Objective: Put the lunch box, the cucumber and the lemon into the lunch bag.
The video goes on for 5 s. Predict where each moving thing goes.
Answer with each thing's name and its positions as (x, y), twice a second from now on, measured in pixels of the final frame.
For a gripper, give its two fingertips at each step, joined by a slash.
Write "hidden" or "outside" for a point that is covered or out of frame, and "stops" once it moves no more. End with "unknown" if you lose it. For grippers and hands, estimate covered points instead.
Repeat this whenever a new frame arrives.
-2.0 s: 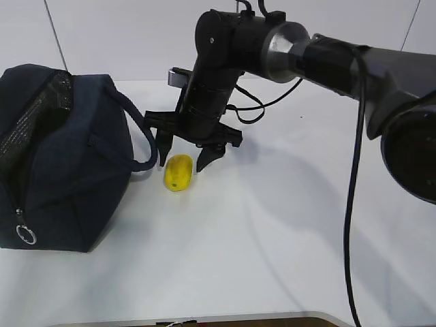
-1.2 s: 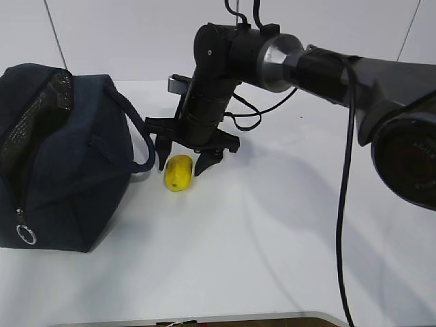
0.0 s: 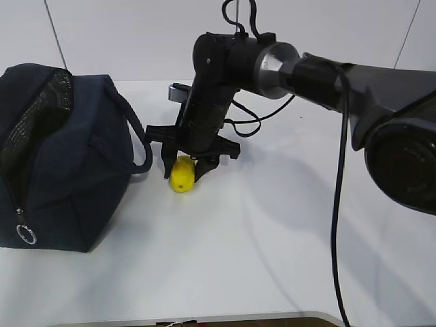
yellow lemon: (183, 174) (171, 97) (127, 61) (65, 97) (59, 113) (48, 168) hidden hidden hidden hidden hidden
robot's left gripper: (3, 112)/(3, 112) (4, 111)/(4, 111) (11, 100)/(11, 100) (14, 97)/(14, 97) (16, 95)/(16, 95) (17, 95)/(17, 95) (17, 95)/(17, 95) (16, 97)/(16, 97) stops
robot's right gripper: (167, 175)/(191, 178) (156, 98)/(181, 103) (108, 56)/(135, 69) (43, 90)/(76, 101) (36, 111)/(70, 119) (24, 107)/(68, 118) (29, 68)/(73, 79) (48, 63)/(88, 69) (51, 60)/(90, 65) (97, 94)/(134, 92) (104, 112)/(140, 111)

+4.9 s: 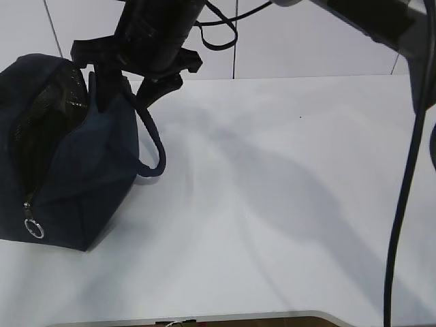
navy lunch bag: (65, 152) (65, 152) (65, 152) (72, 148) (102, 129) (133, 110) (162, 115) (197, 118) (206, 121) (211, 122) (205, 122)
robot's left gripper: (15, 99)/(15, 99) (15, 99)/(15, 99) (15, 99)/(15, 99) (16, 99)/(16, 99) (39, 96)/(39, 96) (96, 68)/(96, 68) (133, 66)/(133, 66) (164, 66)/(164, 66) (177, 70)/(177, 70) (198, 77)/(198, 77) (199, 79)/(199, 79)
robot's right gripper: (102, 106)/(138, 105) (97, 112)/(134, 114) (105, 114)/(122, 115) (115, 113)/(116, 113) (145, 98)/(145, 98) (199, 55)/(200, 55) (226, 67)/(226, 67) (267, 77)/(267, 77) (263, 80)/(263, 80) (254, 82)/(255, 82) (237, 83)/(237, 82)

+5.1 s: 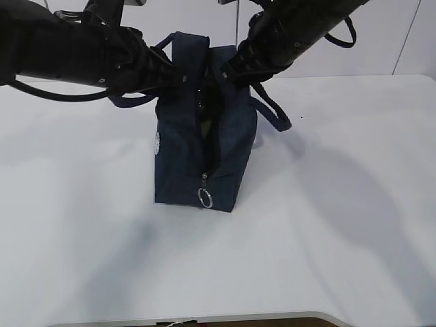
robot's right gripper: (234, 83)/(234, 82) (227, 76)/(231, 74) (220, 60)/(236, 51) (220, 83)/(236, 73) (234, 151)/(248, 137) (237, 204)/(249, 184) (223, 222)/(230, 197) (211, 223)/(216, 199) (216, 210)/(222, 188) (207, 203)/(215, 184) (199, 208)/(208, 189)

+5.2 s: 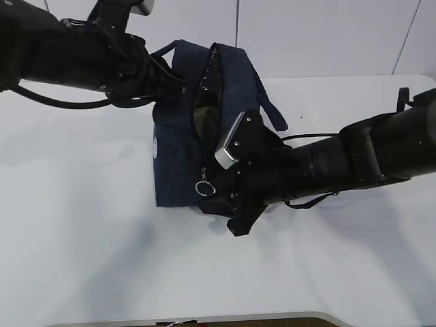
robot's left gripper: (196, 84)/(196, 84) (196, 84)/(196, 84) (196, 84)/(196, 84) (196, 84)/(196, 84) (196, 84)/(196, 84) (196, 84)/(196, 84) (197, 82)/(197, 82) (196, 83)/(205, 85) (177, 64)/(197, 66) (161, 76)/(179, 83) (147, 108)/(165, 116)
robot's right gripper: (199, 207)/(207, 188) (193, 200)/(202, 183) (194, 197)/(199, 187) (198, 194)/(198, 194) (204, 199)/(205, 198) (208, 192)/(208, 192) (212, 186)/(212, 186) (216, 191)/(216, 191) (216, 191)/(216, 191) (213, 182)/(213, 182) (214, 185)/(214, 184)

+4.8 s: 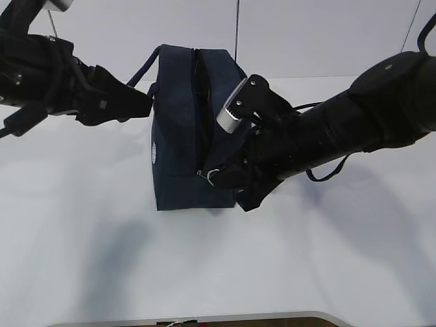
robot's left gripper: (146, 100)/(164, 109) (166, 122)/(182, 128) (174, 125)/(184, 129) (182, 129)/(182, 130) stops
robot's right gripper: (214, 184)/(214, 184) (214, 185)/(214, 185) (214, 186)/(214, 186) (214, 187)/(214, 187) (214, 175)/(214, 174) (210, 177)/(210, 177) (206, 166)/(206, 166) (198, 146)/(199, 146) (211, 126)/(211, 126) (209, 101)/(209, 101) (207, 81)/(208, 81)

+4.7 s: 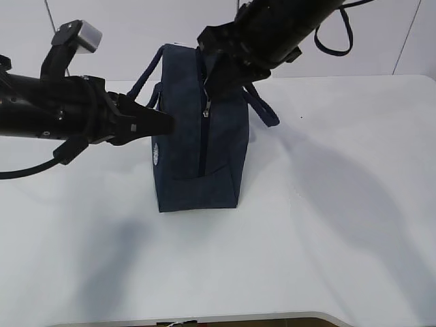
navy lunch bag: (201, 127) (200, 129) (200, 130) (200, 133) (205, 146) (211, 161) (209, 158) (184, 142) (175, 142) (167, 143) (161, 140)
robot's left gripper: (183, 129)/(184, 129) (183, 131)/(183, 131) (183, 132)/(183, 132) (186, 139)/(186, 139) (190, 168)/(190, 168) (190, 194)/(190, 194) (169, 171)/(169, 171) (130, 127)/(130, 127) (108, 120)/(108, 120) (106, 91)/(106, 91) (104, 89)/(104, 89)
robot's right gripper: (210, 92)/(211, 92) (209, 72)/(210, 72) (203, 54)/(203, 54) (204, 47)/(204, 47) (203, 48)/(204, 48) (212, 47)/(212, 47) (234, 58)/(234, 58) (245, 60)/(245, 60) (252, 90)/(253, 90) (249, 101)/(250, 101) (242, 87)/(243, 87)

